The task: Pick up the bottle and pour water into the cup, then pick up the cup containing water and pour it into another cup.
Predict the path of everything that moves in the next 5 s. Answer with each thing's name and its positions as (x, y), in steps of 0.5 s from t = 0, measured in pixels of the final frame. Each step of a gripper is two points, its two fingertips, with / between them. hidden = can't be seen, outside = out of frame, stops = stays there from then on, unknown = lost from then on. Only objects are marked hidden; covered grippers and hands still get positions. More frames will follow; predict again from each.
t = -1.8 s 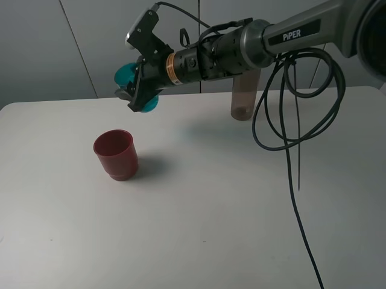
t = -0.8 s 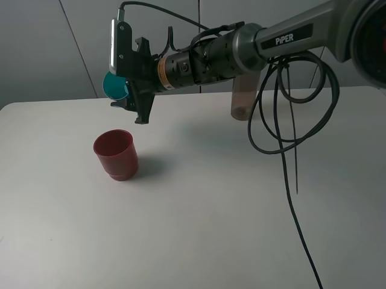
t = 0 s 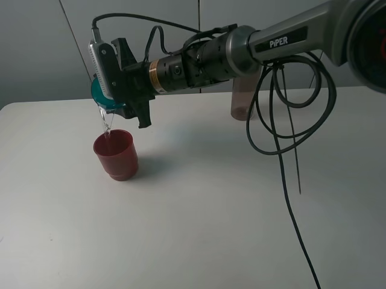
teal translucent cup: (114, 92) (111, 90) (108, 89) (105, 86) (101, 84) (96, 82) (94, 79) (92, 76) (120, 82) (172, 97) (223, 111)
black robot gripper: (109, 112)/(107, 74) (109, 110)/(101, 74) (110, 108)/(96, 73) (112, 104)/(89, 72) (111, 99)/(81, 73) (108, 94)/(72, 75) (94, 91)/(80, 72) (78, 88)/(91, 67) (100, 91)/(124, 72) (152, 101)/(174, 86) (203, 110)/(223, 100)

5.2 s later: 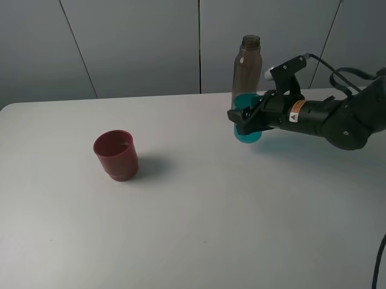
teal translucent cup: (248, 118) (250, 120) (253, 122) (256, 123) stops
black robot gripper: (228, 114)/(247, 107) (237, 114)/(254, 106) (245, 113)/(262, 105) (254, 113)/(269, 105) outside outside outside outside outside outside outside

